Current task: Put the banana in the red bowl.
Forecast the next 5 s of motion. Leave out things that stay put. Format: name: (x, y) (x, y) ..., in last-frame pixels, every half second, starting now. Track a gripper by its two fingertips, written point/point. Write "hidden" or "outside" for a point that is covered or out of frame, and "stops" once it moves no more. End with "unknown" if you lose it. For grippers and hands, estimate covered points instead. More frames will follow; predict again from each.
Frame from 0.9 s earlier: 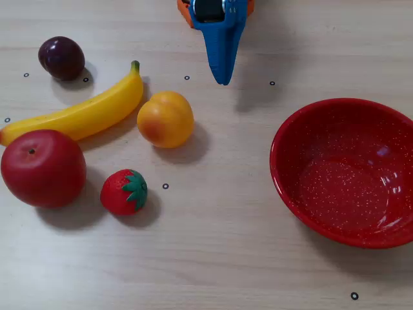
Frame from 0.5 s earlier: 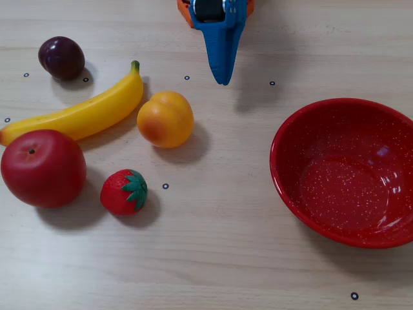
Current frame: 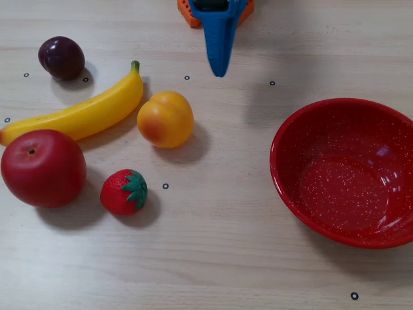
yellow banana: (81, 116) (81, 116) (81, 116) (81, 116) (81, 116) (85, 106) (90, 92) (179, 65) (268, 38) (323, 90) (337, 136)
blue robot gripper: (217, 76)/(222, 76) (145, 77)/(149, 76) (109, 89)/(108, 80) (91, 109)/(85, 88) (97, 141)/(88, 102) (101, 135)/(90, 95) (105, 119)/(92, 81) (208, 92)/(186, 56) (311, 65)/(279, 30) (364, 116)/(328, 77) (374, 162)/(338, 121)

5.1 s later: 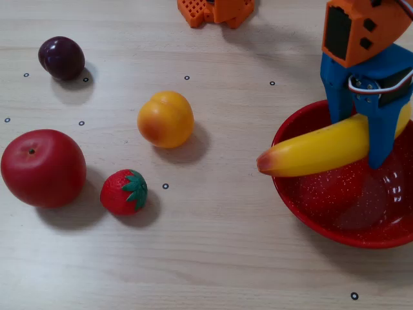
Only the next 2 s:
yellow banana: (339, 143) (345, 178) (347, 172) (348, 178) (350, 174)
blue robot gripper: (375, 168)/(339, 127) (383, 167)/(347, 140) (326, 85)/(320, 83) (241, 39)/(239, 37) (214, 41)/(215, 39)

